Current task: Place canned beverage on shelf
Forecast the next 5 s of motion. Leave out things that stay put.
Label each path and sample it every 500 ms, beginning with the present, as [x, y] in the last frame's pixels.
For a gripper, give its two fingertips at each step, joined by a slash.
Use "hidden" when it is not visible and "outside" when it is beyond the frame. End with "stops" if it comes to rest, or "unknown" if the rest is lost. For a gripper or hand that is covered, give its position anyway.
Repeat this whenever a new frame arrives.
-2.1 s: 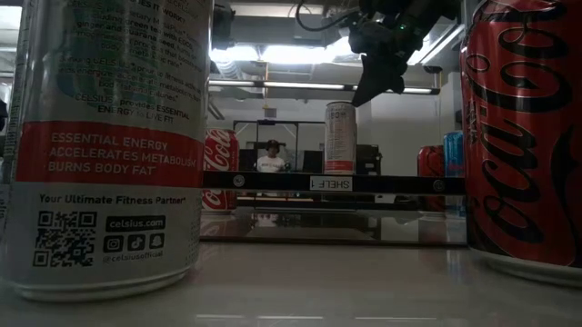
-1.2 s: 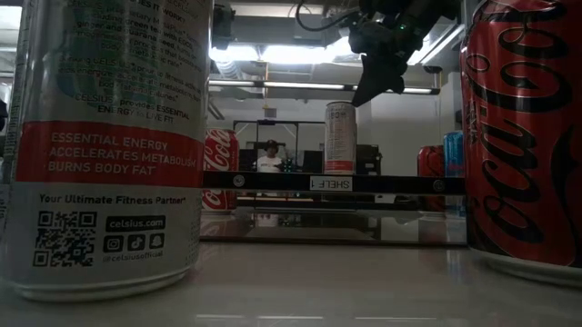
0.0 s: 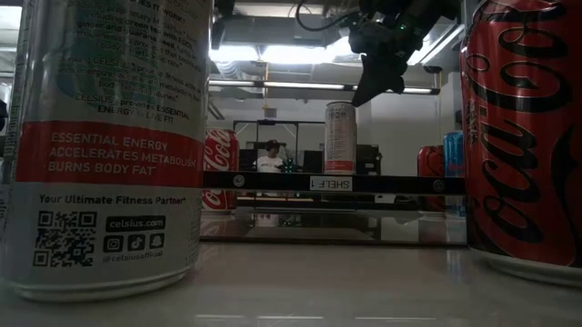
slim white can with palm tree print: hidden hidden hidden [212, 100] [240, 103] [270, 106] [271, 128] [269, 134] [270, 135] stops
left gripper: [171, 80]/[183, 80] [177, 75]/[188, 75] [183, 70]/[194, 70] [206, 81]/[215, 79] [235, 82]/[240, 79] [260, 80]/[264, 77] [265, 101]/[268, 97] [263, 112]/[267, 107] [266, 114]/[269, 109] stops

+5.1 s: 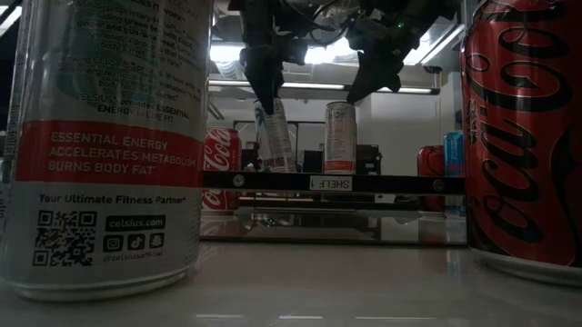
left gripper: [270, 115]/[274, 110] [271, 115]/[274, 110] [271, 115]/[274, 110] [271, 115]/[275, 110] [272, 115]/[275, 110] [272, 115]/[277, 109] [272, 114]/[278, 108] [270, 113]/[276, 108] [274, 112]/[274, 108] [286, 112]/[269, 109] [302, 107]/[274, 107]

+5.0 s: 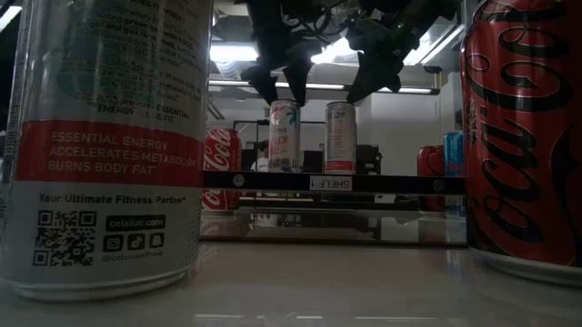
left gripper: [302, 107]/[274, 107] [303, 106]/[275, 106] [303, 106]/[274, 106] [302, 107]/[277, 106] [300, 107]/[281, 105] [296, 105]/[286, 105] [291, 106]/[281, 105] [287, 106]/[277, 105] stops

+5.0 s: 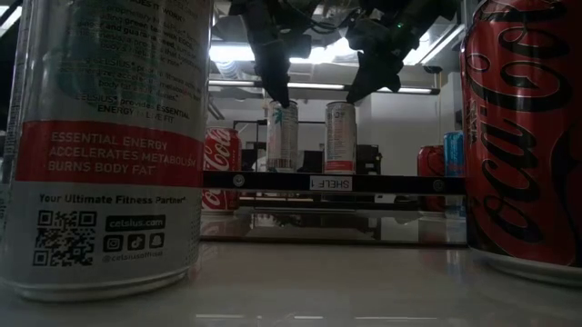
left gripper: [286, 108]/[280, 105] [274, 83]/[269, 81] [263, 59]/[257, 57] outside outside outside outside outside outside outside outside
right gripper: [346, 101]/[350, 104] [358, 87]/[363, 90] [370, 73]/[376, 76] [375, 65]/[383, 74] [378, 58]/[390, 74] [388, 75]/[409, 87] [400, 96]/[431, 104] [409, 117]/[450, 120] [410, 134]/[455, 137] [411, 152]/[460, 153] [412, 155]/[461, 156]

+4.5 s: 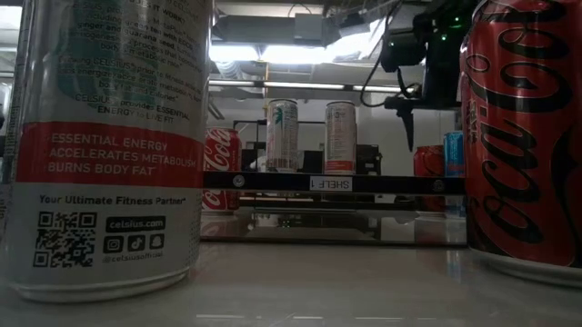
red and black Coca-Cola can: [433, 179] [434, 179] [434, 179] [435, 179] [435, 179] [435, 179] [435, 178] [433, 131] [402, 68] [401, 31] [405, 54]
right gripper: [411, 152]/[460, 153] [412, 155]/[461, 156] [413, 158]/[461, 159] [414, 161]/[461, 163] [415, 169]/[459, 170] [416, 176]/[457, 177] [417, 176]/[454, 176] [418, 129]/[453, 128] [385, 70]/[423, 72] [374, 19]/[432, 19] [377, 35]/[428, 30]

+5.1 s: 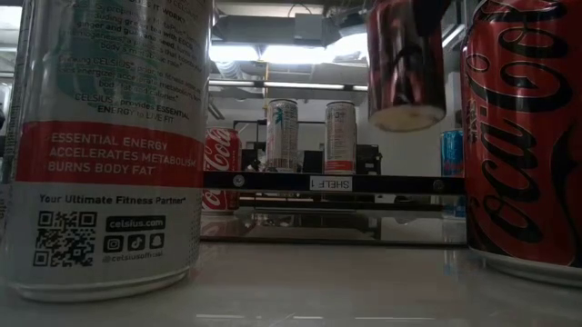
red and black Coca-Cola can: [406, 62] [389, 84] [384, 84] [397, 89] [393, 97] [391, 103] [395, 101] [396, 101] [400, 103] stops
right gripper: [378, 42]/[426, 35] [371, 69]/[408, 64] [366, 68]/[401, 64] [379, 74]/[416, 71] [375, 82]/[413, 78] [373, 88]/[411, 84] [376, 87]/[413, 84] [376, 87]/[414, 84] [370, 86]/[427, 84] [375, 52]/[411, 47] [378, 49]/[395, 47]

